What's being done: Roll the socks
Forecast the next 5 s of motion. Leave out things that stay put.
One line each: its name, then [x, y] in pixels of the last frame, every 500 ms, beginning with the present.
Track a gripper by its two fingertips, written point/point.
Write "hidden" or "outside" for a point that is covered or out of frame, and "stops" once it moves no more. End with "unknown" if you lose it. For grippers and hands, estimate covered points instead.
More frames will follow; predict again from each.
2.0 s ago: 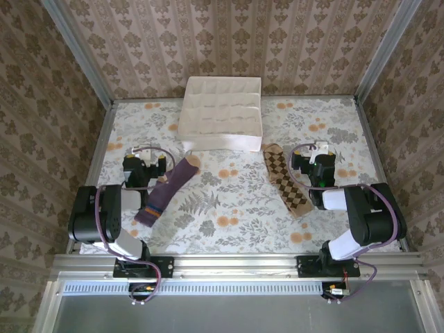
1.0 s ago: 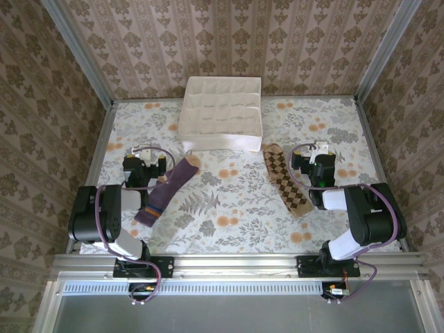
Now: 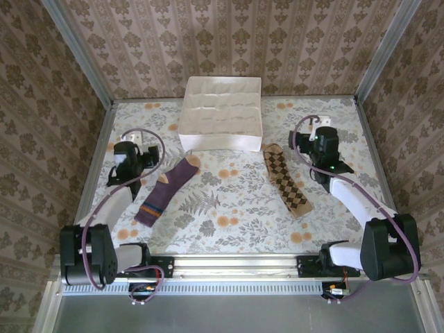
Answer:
purple striped sock: [166, 190] [169, 190] [171, 190] [198, 185] [214, 182] [214, 182] [214, 182] [224, 179] [228, 179] stops
robot's left gripper: [133, 150]/[152, 148] [152, 188]/[163, 183] [161, 196]/[167, 192] [200, 187]/[206, 183] [165, 171]/[173, 166] [152, 189]/[160, 183] [155, 182]/[161, 178] [188, 177]/[197, 183] [215, 187]/[221, 199] [216, 194]/[220, 208] [217, 197]/[221, 210]
robot's right gripper: [295, 132]/[321, 133] [230, 163]/[251, 157] [192, 175]/[206, 170] [231, 172]/[244, 167] [199, 202]/[210, 189] [191, 216]/[199, 201] [197, 208]/[198, 207] [216, 209]/[216, 208] [228, 207]/[228, 207] stops

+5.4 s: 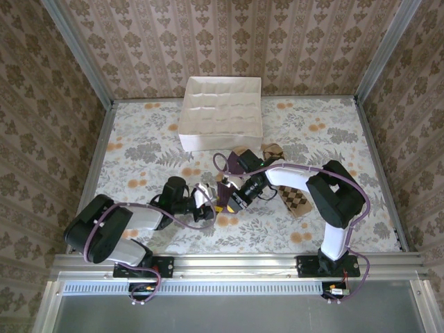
purple striped sock: [230, 180] [231, 180] [231, 180] [231, 180] [231, 180] [231, 180] [231, 179] [232, 179] [233, 179] [236, 179] [241, 180]
robot's left gripper: [219, 200]/[221, 209] [222, 204]/[222, 204] [220, 202]/[220, 203] [219, 201]/[219, 201] [219, 202]/[219, 202] [218, 201]/[218, 201] [216, 201]/[217, 203] [214, 193]/[217, 201] [224, 202]/[226, 210] [228, 201]/[229, 214] [233, 210]/[233, 210]
robot's right gripper: [230, 210]/[230, 209] [228, 207]/[232, 204] [225, 200]/[231, 196] [225, 205]/[232, 200] [227, 201]/[235, 195] [230, 206]/[234, 203] [234, 203]/[234, 203] [234, 203]/[235, 203] [238, 204]/[238, 204] [241, 205]/[241, 205] [244, 208]/[250, 207]

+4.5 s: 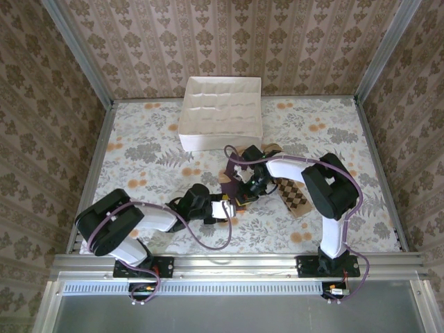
robot's left gripper: [228, 201]/[229, 214] [233, 210]/[233, 210] [230, 209]/[230, 209] [228, 208]/[228, 208] [227, 212]/[227, 212] [225, 211]/[225, 211] [225, 211]/[225, 211] [219, 205]/[221, 209] [216, 197]/[220, 207] [221, 192]/[228, 203] [227, 200]/[229, 204]
robot's right gripper: [241, 205]/[241, 205] [244, 208]/[250, 207] [251, 200]/[259, 197] [242, 215]/[248, 202] [234, 216]/[238, 203] [232, 217]/[234, 206] [233, 214]/[234, 210] [232, 210]/[233, 209] [237, 206]/[238, 206] stops

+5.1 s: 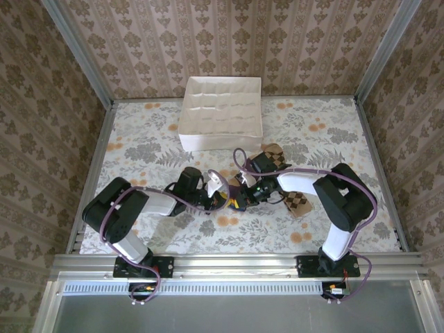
purple striped sock: [243, 182] [243, 195] [245, 195] [246, 194] [247, 194] [247, 194] [248, 194] [249, 194] [250, 195] [249, 198] [249, 199]
robot's left gripper: [229, 201]/[229, 201] [226, 212]/[226, 212] [230, 209]/[231, 209] [225, 203]/[227, 209] [225, 212]/[224, 217] [229, 210]/[227, 216] [234, 207]/[231, 215] [237, 209]/[237, 209] [238, 218]/[238, 218] stops
robot's right gripper: [237, 207]/[237, 207] [235, 218]/[238, 217] [240, 215]/[243, 214] [242, 214]/[242, 214] [241, 215]/[242, 215] [241, 215]/[242, 215] [241, 215]/[242, 215] [246, 211]/[252, 212] [257, 207]/[262, 206] [246, 211]/[252, 206] [242, 221]/[248, 215]

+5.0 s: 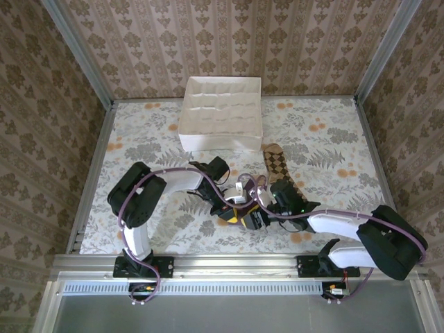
robot's left gripper: [235, 220]/[235, 220] [235, 218]/[235, 219] [229, 211]/[230, 216] [228, 210]/[228, 214] [229, 210]/[228, 215] [232, 210]/[229, 218] [236, 209]/[236, 209] [238, 214]/[238, 215] [239, 218]/[238, 218] stops
robot's right gripper: [242, 221]/[248, 215] [245, 220]/[246, 220] [242, 216]/[243, 216] [242, 215]/[243, 215] [243, 215]/[243, 215] [243, 215]/[243, 215] [244, 214]/[247, 214] [258, 201]/[267, 200] [264, 208]/[271, 204] [252, 220]/[260, 211] [247, 223]/[255, 213]

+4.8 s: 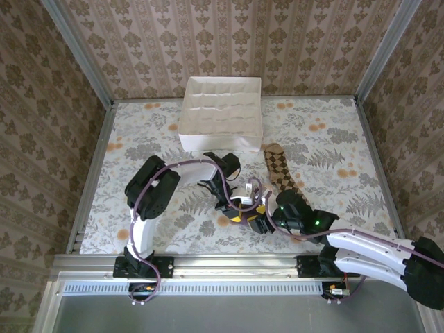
robot's right gripper: [249, 220]/[257, 211] [245, 223]/[253, 213] [244, 221]/[249, 215] [256, 203]/[266, 199] [265, 209]/[272, 210] [265, 210]/[270, 210] [264, 209]/[269, 208] [254, 198]/[258, 198] [245, 182]/[250, 182] [240, 189]/[243, 189] [237, 186]/[241, 187]

